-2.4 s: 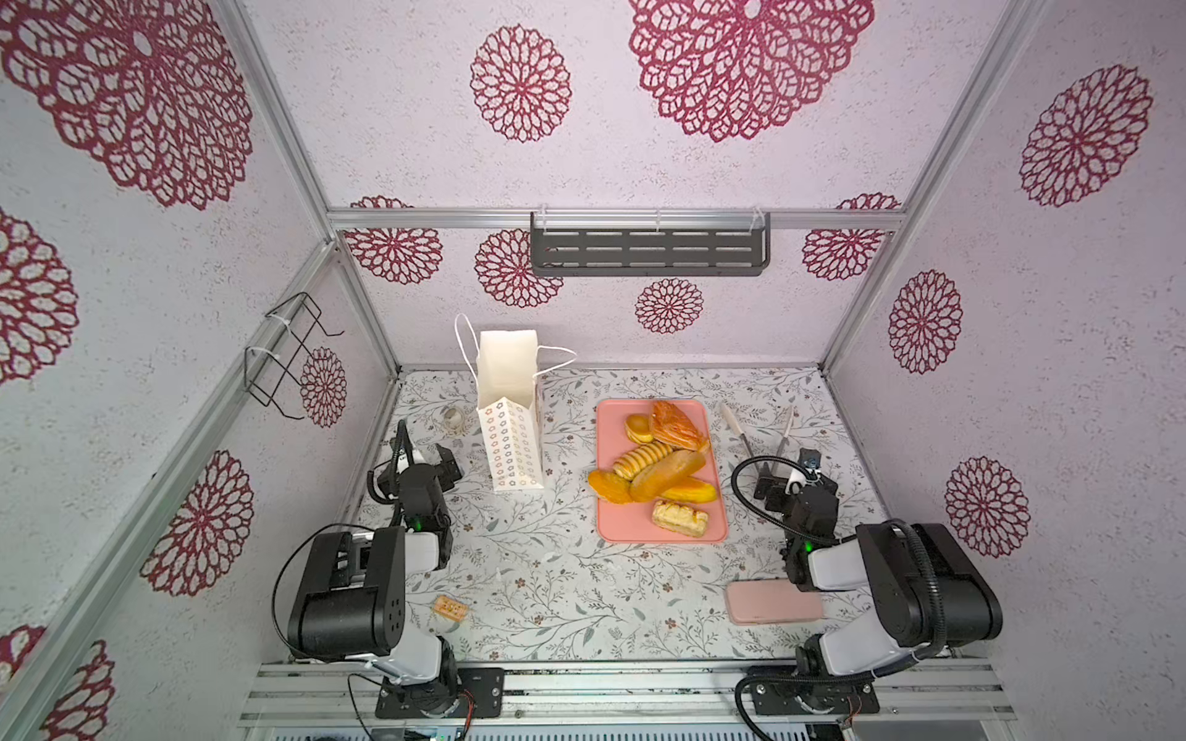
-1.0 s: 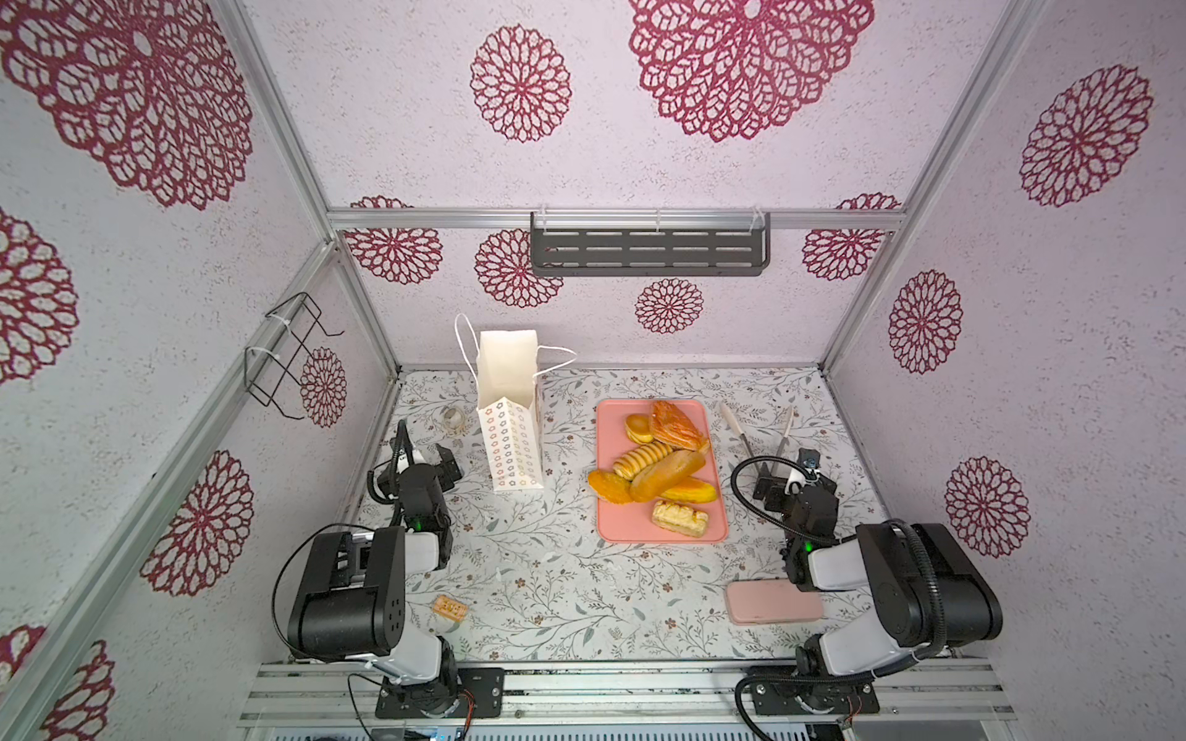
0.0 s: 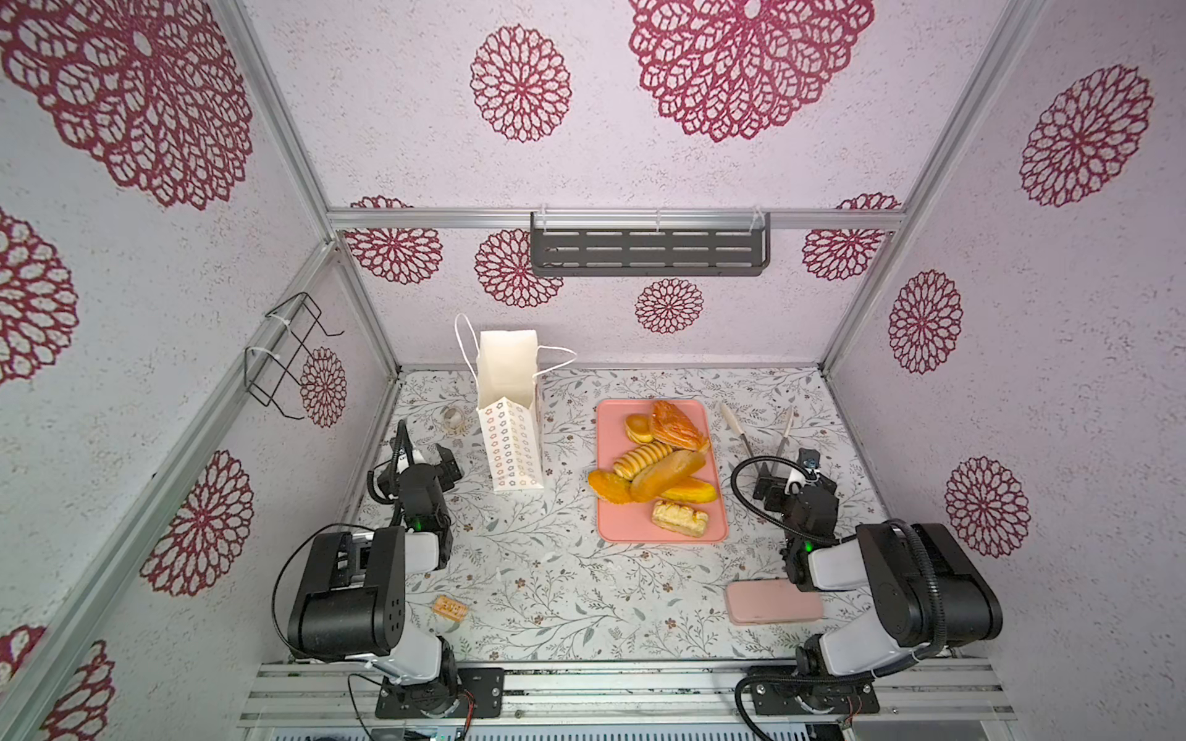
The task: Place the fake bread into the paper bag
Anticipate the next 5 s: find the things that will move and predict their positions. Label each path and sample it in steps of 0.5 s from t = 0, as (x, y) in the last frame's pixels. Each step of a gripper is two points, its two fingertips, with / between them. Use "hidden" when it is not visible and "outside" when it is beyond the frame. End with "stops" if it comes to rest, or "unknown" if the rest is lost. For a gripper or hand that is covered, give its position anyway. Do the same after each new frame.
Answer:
robot's left gripper: (392, 465)/(437, 448) (392, 465)/(437, 448) (369, 443)/(416, 419) (351, 427)/(401, 396) (434, 451)/(482, 431) (514, 488)/(559, 475) (506, 485)/(551, 467) (502, 487)/(547, 468) (501, 487)/(546, 468) (492, 487)/(541, 467) (444, 458)/(497, 435)
robot's right gripper: (765, 466)/(812, 472) (765, 466)/(812, 472) (791, 448)/(841, 463) (803, 434)/(833, 450) (766, 445)/(809, 465) (749, 473)/(790, 489) (747, 461)/(788, 473) (744, 454)/(784, 465) (748, 454)/(776, 462) (760, 452)/(776, 456) (772, 431)/(783, 435)

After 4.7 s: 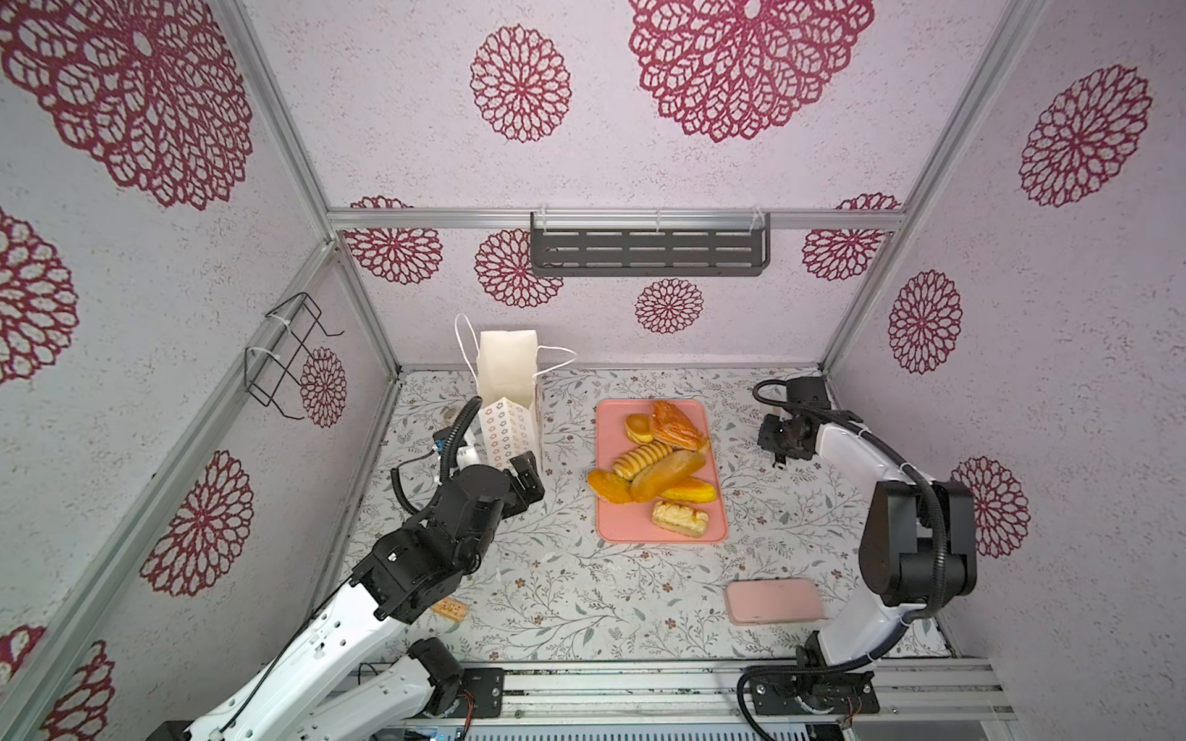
white paper bag: (510, 411) (510, 411) (510, 411) (510, 411) (505, 421) (501, 441) (507, 454) (511, 465) stops
white-tipped tongs: (775, 424) (765, 419) (748, 421) (743, 432) (740, 443) (733, 446) (725, 444) (717, 442) (705, 437) (696, 433) (691, 434)
robot's left gripper: (482, 476)/(531, 456) (412, 445)/(468, 419) (437, 401)/(484, 385) (463, 392)/(481, 387) (469, 402)/(470, 401) (470, 444)/(471, 443) (477, 462)/(478, 461) (466, 469)/(485, 461) (451, 467)/(482, 455) (439, 466)/(480, 450) (436, 468)/(479, 451)
robot's right gripper: (766, 439)/(779, 443) (767, 428)/(777, 431) (728, 434)/(738, 436) (731, 451)/(743, 452) (728, 463)/(741, 464) (722, 469)/(734, 470) (717, 477)/(729, 478) (708, 456)/(725, 456) (700, 452)/(725, 451) (692, 447)/(720, 446) (686, 447)/(716, 445)

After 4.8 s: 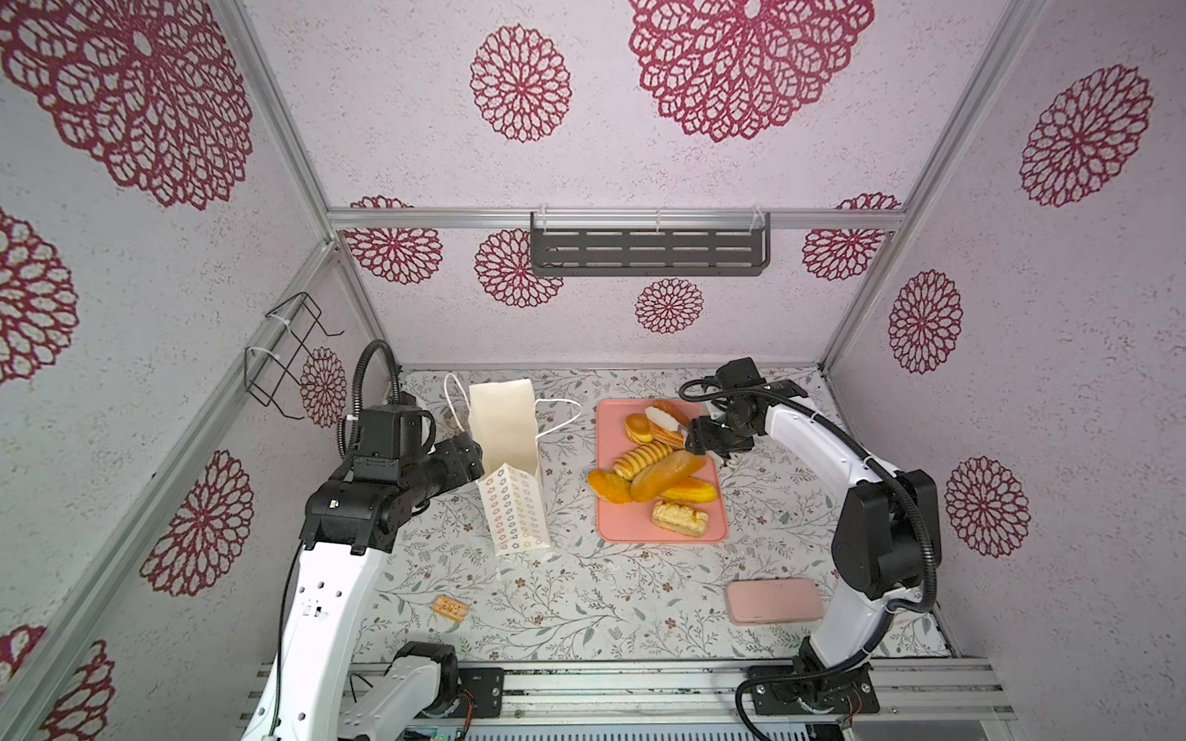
white-tipped tongs: (691, 433) (690, 435) (692, 435) (698, 426) (690, 406) (660, 374) (549, 382) (532, 409) (541, 421) (544, 415) (562, 414)
golden croissant pastry: (669, 422) (669, 422) (669, 421) (672, 409) (661, 382) (626, 343) (498, 345) (489, 380) (502, 395) (502, 455) hidden
robot's left gripper: (437, 467)/(479, 450) (435, 469)/(478, 451) (435, 469)/(478, 451) (436, 468)/(477, 451) (440, 464)/(476, 447) (454, 456)/(480, 443) (465, 460)/(479, 453) (468, 458)/(474, 455) stops
robot's right gripper: (688, 447)/(717, 446) (686, 448)/(714, 446) (688, 450)/(710, 448) (692, 443)/(710, 442) (691, 418)/(708, 419) (654, 391)/(668, 393) (545, 402)/(558, 400) (525, 427)/(539, 427) (538, 438)/(555, 436) (541, 436)/(564, 431) (547, 431)/(569, 427)

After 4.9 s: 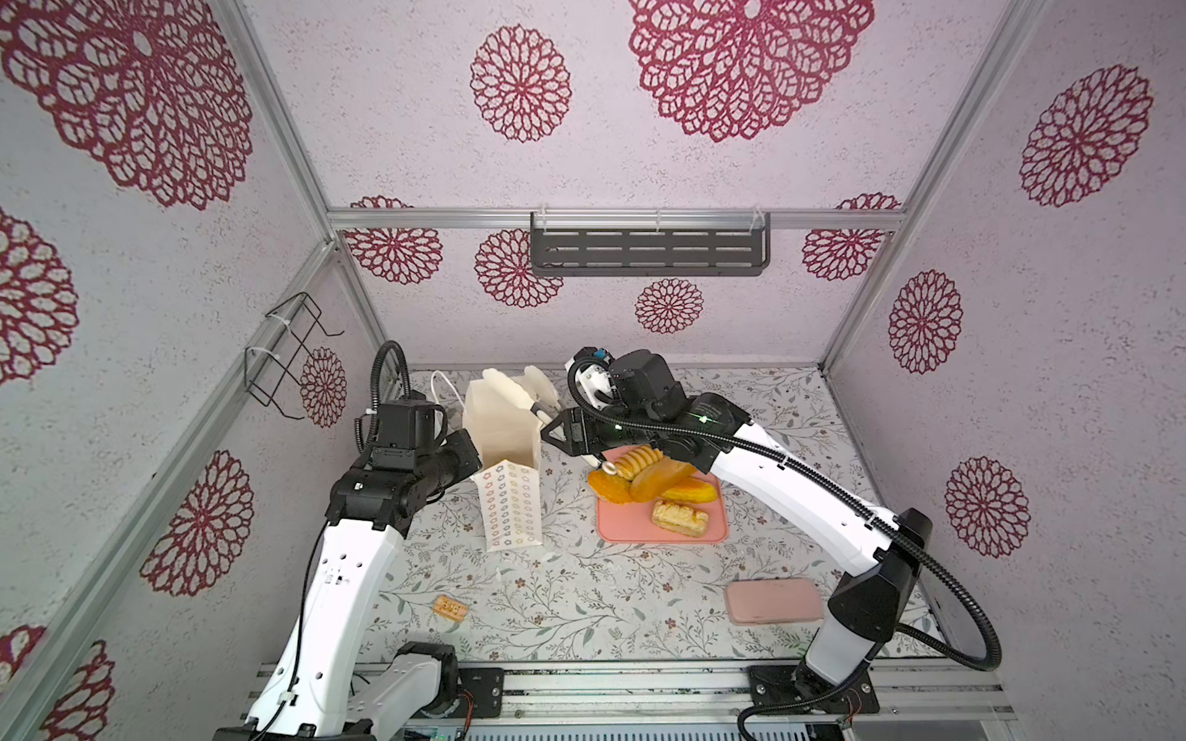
white-tipped tongs: (549, 413) (651, 421) (704, 462) (722, 483) (712, 463) (691, 433) (675, 426) (672, 429) (671, 431) (673, 431) (680, 416)
robot's left gripper: (472, 452)/(473, 451) (463, 456)/(483, 446) (445, 457)/(482, 438) stops
robot's right gripper: (544, 433)/(566, 429) (638, 423)/(659, 422) (697, 497)/(719, 500) (716, 506)/(738, 513) (702, 463)/(722, 469) (679, 437)/(695, 442) (665, 434)/(682, 438) (665, 438)/(681, 442) (663, 441)/(679, 444) (666, 439)/(675, 441) (670, 426)/(680, 428)

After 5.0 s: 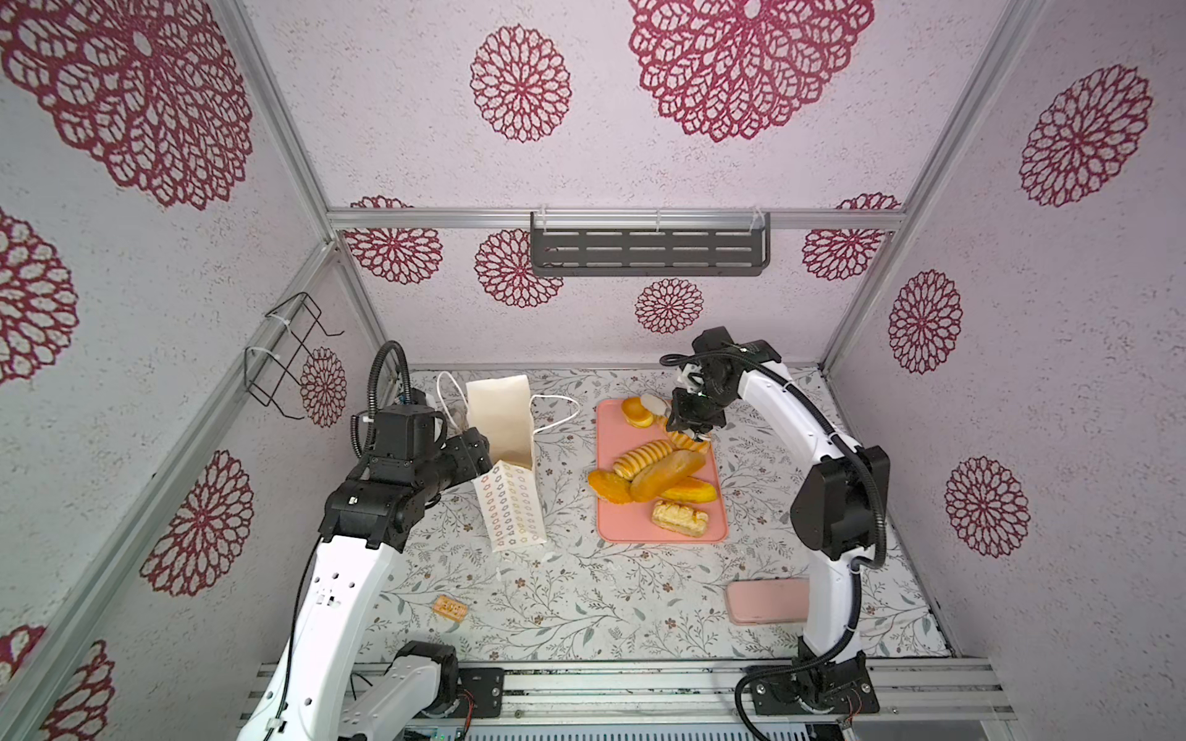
white-tipped tongs: (678, 417) (697, 404) (693, 378) (612, 380) (591, 393) (571, 406) (550, 419) (550, 417) (610, 398) (712, 472) (723, 505)
small round bun: (637, 411) (651, 385) (637, 345) (543, 343) (532, 377) (521, 411) (510, 445) hidden hidden hidden hidden
robot's right gripper: (669, 428)/(679, 430) (686, 419)/(696, 421) (681, 396)/(691, 397) (602, 399)/(611, 398) (554, 422)/(564, 419) (550, 437)/(561, 434) (546, 442)/(563, 436) (545, 438)/(562, 432) (604, 422)/(622, 417) (701, 492)/(718, 491) (726, 547)/(745, 550)

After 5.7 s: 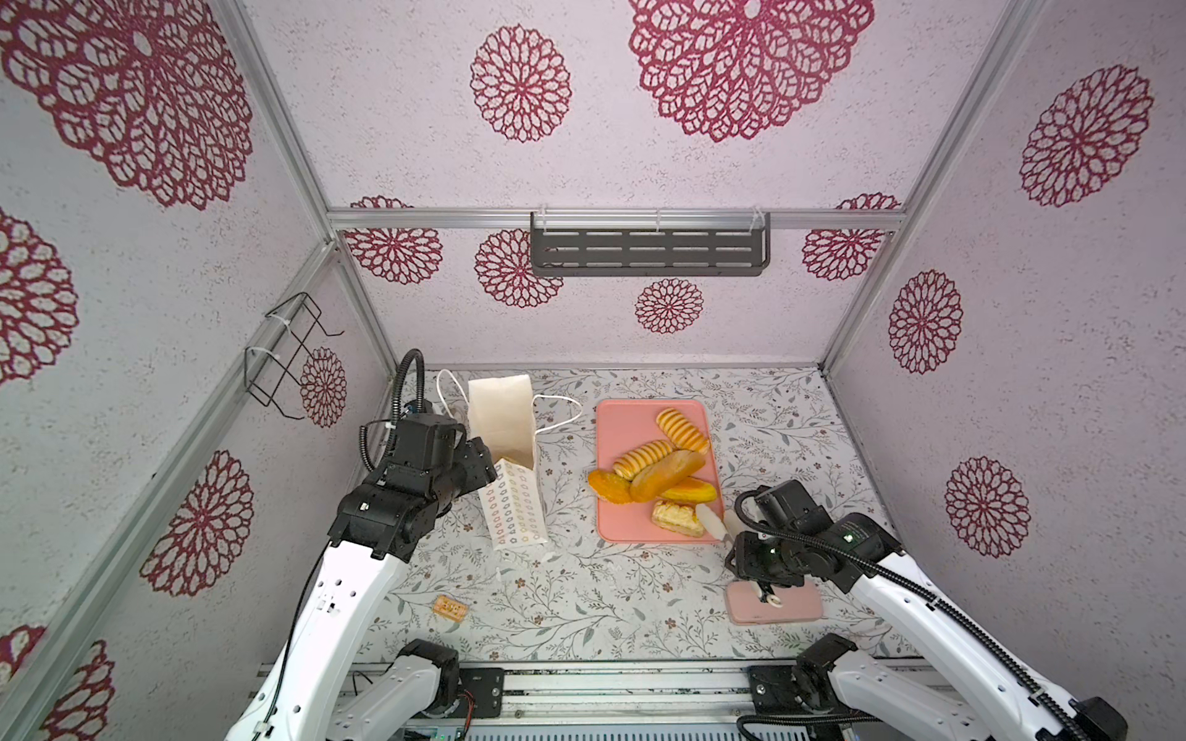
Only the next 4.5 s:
white-tipped tongs: (739, 550) (736, 554) (734, 550) (732, 546) (731, 541) (730, 534) (728, 524) (728, 519) stops
robot's right gripper: (727, 564)/(748, 569) (722, 568)/(741, 573) (719, 565)/(731, 568) (716, 560)/(727, 564) (713, 552)/(724, 556) (712, 546)/(723, 550) (710, 535)/(720, 539) (709, 530)/(719, 533) stops

